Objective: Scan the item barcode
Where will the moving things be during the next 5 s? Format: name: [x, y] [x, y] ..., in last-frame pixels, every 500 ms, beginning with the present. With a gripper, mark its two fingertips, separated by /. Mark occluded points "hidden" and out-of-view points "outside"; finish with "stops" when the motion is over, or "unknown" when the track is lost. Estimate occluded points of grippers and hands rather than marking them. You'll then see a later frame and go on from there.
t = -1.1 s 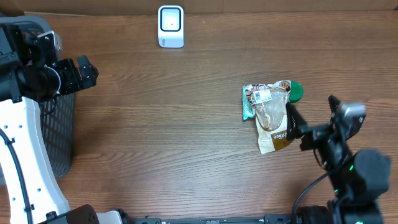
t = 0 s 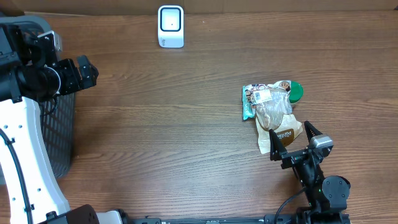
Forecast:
robot's left gripper: [65, 83]/[97, 71] [65, 83]/[97, 71] [65, 83]/[97, 71] [75, 80]/[112, 74] [88, 77]/[126, 79] [100, 103]/[137, 110] [111, 118]/[146, 129] [115, 127]/[148, 137] stops

